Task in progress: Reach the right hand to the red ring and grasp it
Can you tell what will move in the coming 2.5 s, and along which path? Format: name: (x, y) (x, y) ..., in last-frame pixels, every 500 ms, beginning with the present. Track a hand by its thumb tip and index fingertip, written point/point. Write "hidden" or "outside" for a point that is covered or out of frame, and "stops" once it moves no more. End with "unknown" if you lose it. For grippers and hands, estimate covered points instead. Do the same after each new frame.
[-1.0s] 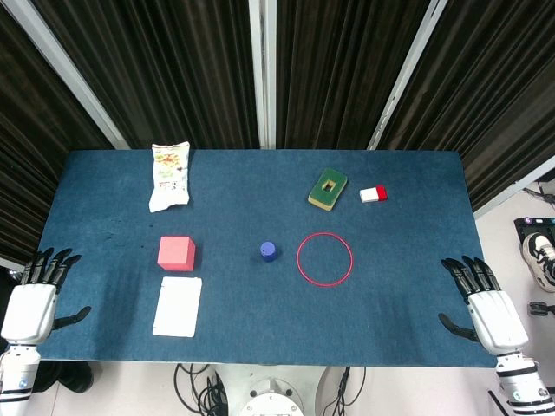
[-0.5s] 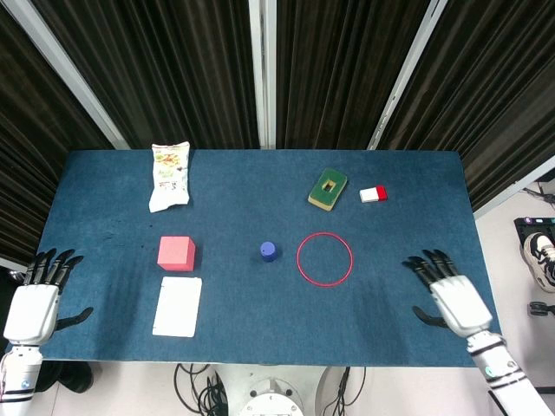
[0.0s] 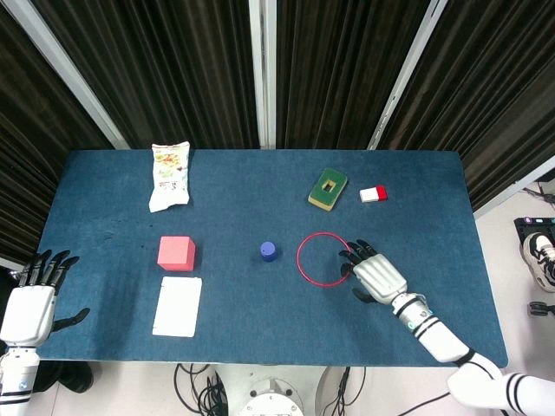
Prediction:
red ring: (324, 259) (324, 259) (324, 260) (329, 259) (296, 248) (275, 242)
left hand: (89, 309)/(79, 257) (88, 310)/(77, 258) (86, 311)/(74, 259) (84, 312)/(73, 259) (83, 313)/(70, 261) (80, 314)/(67, 262)
right hand: (353, 289)/(343, 275) (344, 287)/(337, 279) (340, 285)/(337, 279) (343, 282)/(340, 277) (316, 271)/(312, 266) (299, 275)/(273, 244)

